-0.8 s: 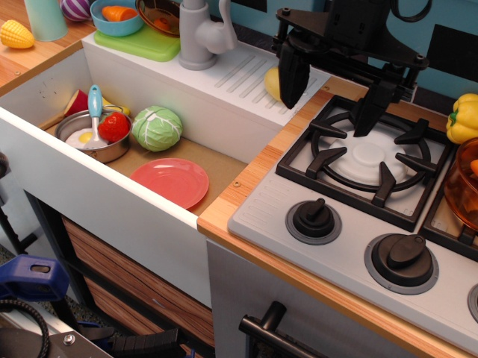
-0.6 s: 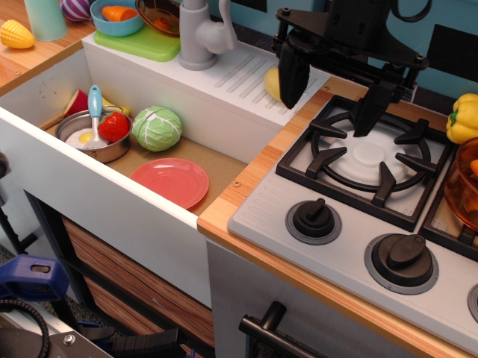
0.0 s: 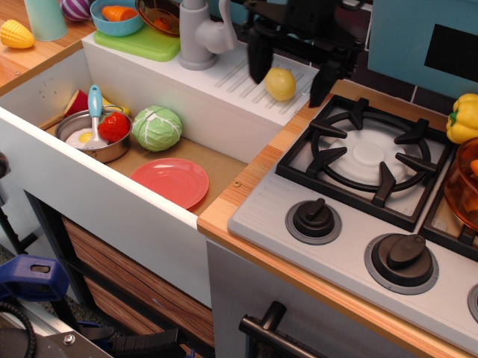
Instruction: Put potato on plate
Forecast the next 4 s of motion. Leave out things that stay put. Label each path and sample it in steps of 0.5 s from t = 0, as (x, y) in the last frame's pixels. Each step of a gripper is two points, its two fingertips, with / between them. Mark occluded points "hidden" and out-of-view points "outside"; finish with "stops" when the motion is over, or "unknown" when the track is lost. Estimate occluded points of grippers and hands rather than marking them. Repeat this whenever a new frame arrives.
yellow potato: (280, 84) (280, 83) (278, 81) (276, 79) (274, 78) (265, 84) (212, 89) (158, 144) (166, 169)
black gripper: (257, 82)/(314, 106) (257, 65)/(305, 88) (256, 72)/(300, 93) (256, 79)/(295, 98) (256, 83)/(290, 99) (250, 89)/(279, 102) (197, 92)/(226, 111) (142, 146)/(174, 161) (143, 165)/(179, 181)

